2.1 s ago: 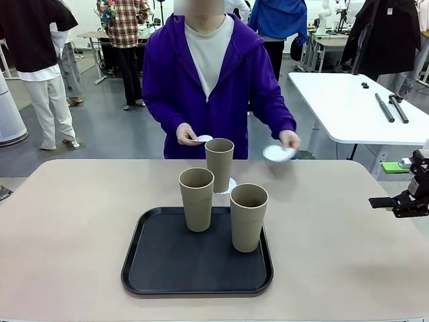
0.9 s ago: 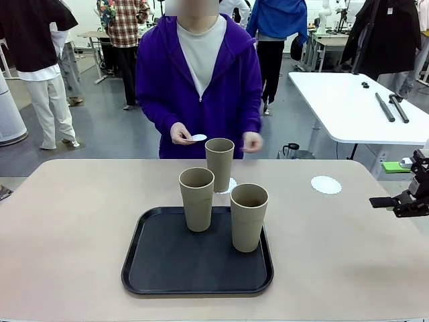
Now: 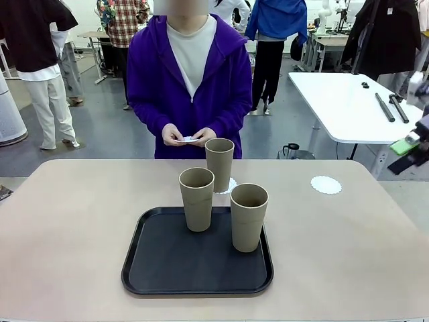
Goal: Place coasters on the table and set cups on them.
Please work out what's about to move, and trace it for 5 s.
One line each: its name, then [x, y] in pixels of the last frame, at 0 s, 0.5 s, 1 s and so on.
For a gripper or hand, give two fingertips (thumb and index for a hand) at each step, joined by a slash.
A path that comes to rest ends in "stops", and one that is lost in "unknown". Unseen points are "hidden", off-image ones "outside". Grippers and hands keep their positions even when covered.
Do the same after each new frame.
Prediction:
white paper coaster: [188, 140] [189, 141] [196, 140] [200, 138] stops
hand on the left: [182, 140]/[186, 143] [184, 142]/[187, 145] [192, 140]/[194, 144] [195, 138]/[198, 141] stops
hand on the right: [192, 138]/[188, 144] [194, 140]/[191, 145] [202, 138]/[200, 144] [206, 137]/[204, 141] stops
robot's right gripper: [393, 171]/[394, 153] [373, 147]/[374, 154] [350, 154]/[349, 167] [337, 145]/[341, 163] [320, 154]/[331, 173] [309, 189]/[323, 207] [311, 189]/[324, 207] [300, 196]/[315, 220] [286, 203]/[297, 226] [274, 206]/[285, 227] [268, 208]/[278, 228]

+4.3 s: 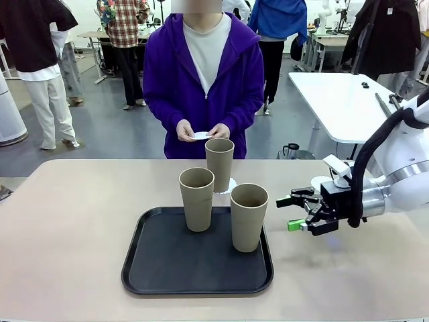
tall tan cup: [247, 217] [247, 217] [247, 217] [247, 217] [247, 217] [246, 217] [243, 216] [248, 199] [271, 128] [284, 108] [294, 104]
robot's right gripper: [278, 205]/[288, 226] [270, 208]/[281, 228] [262, 207]/[272, 227] [253, 212]/[263, 232] [249, 214]/[260, 234] [237, 218]/[248, 238] [229, 227]/[235, 237] [232, 213]/[242, 230] [250, 135]/[261, 151] [253, 123]/[263, 137] [271, 116]/[278, 128]

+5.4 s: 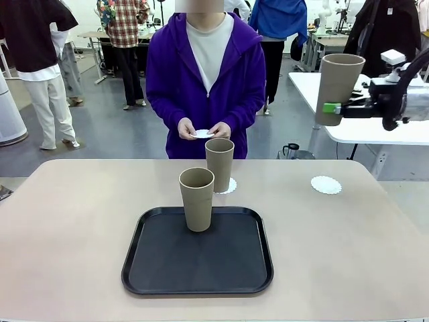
tall tan cup: [338, 89] [357, 84] [360, 82] [358, 99] [356, 116] [353, 132] [345, 144] [338, 151] [337, 152] [337, 154] [334, 161]
robot's right gripper: [320, 99]/[323, 107] [343, 93]/[341, 101] [344, 93]/[342, 99] [344, 93]/[342, 100] [339, 123]/[339, 130] [338, 136]/[339, 144] [330, 149]/[331, 156] [325, 156]/[325, 164] [326, 156]/[326, 164] [323, 158]/[325, 167] [321, 164]/[323, 174]

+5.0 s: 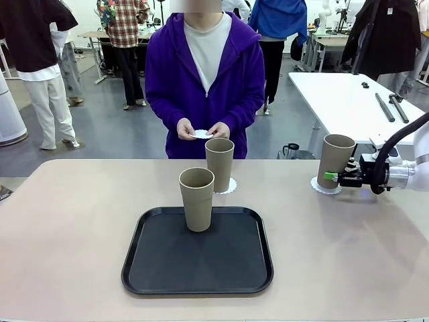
robot's right gripper: [321, 164]/[323, 174] [319, 166]/[322, 176] [320, 166]/[322, 178] [321, 167]/[324, 180] [322, 169]/[326, 182] [329, 170]/[333, 183] [343, 169]/[346, 181] [372, 157]/[366, 167] [367, 153]/[355, 166] [379, 149]/[356, 162] [374, 149]/[353, 162]

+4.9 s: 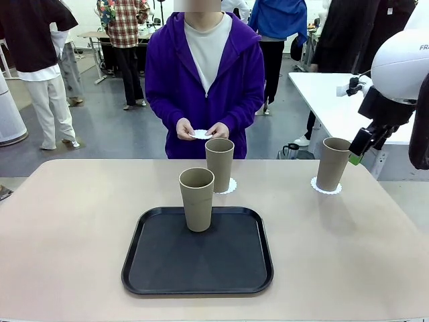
white paper coaster: [201, 134] [201, 134] [201, 134] [201, 134] [201, 134] [201, 134] [200, 134] [190, 136] [177, 137] [116, 169] [85, 192]
hand on the left: [194, 134]/[196, 138] [194, 135]/[196, 139] [194, 135]/[196, 139] [194, 135]/[196, 139] [193, 135]/[196, 139] [193, 135]/[195, 139] [193, 135]/[195, 139] [182, 136]/[184, 140] [168, 137]/[170, 141] [110, 163]/[102, 164] [88, 178]/[80, 176]
hand on the right: [206, 134]/[206, 138] [206, 134]/[206, 138] [206, 134]/[206, 138] [207, 134]/[206, 138] [207, 134]/[206, 138] [208, 134]/[206, 138] [208, 134]/[206, 138] [204, 129]/[200, 136] [198, 121]/[192, 133] [198, 117]/[191, 126] [197, 118]/[192, 127]
robot's right gripper: [374, 149]/[353, 162] [375, 149]/[354, 162] [383, 154]/[360, 164] [427, 185]/[403, 178] [427, 157]/outside outside outside stops

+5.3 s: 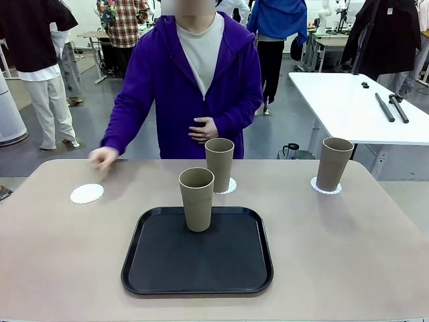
hand on the right: [194, 119]/[189, 128] [188, 121]/[182, 130] [185, 123]/[181, 131] [185, 132]/[182, 139] outside outside outside outside outside outside outside
robot's left gripper: outside outside outside [44, 146]/[39, 148] [92, 171]/[86, 158] [117, 191]/[113, 175] [117, 190]/[113, 175] [132, 191]/[134, 174] [157, 171]/[166, 151] [152, 181]/[160, 163] [158, 195]/[166, 178]

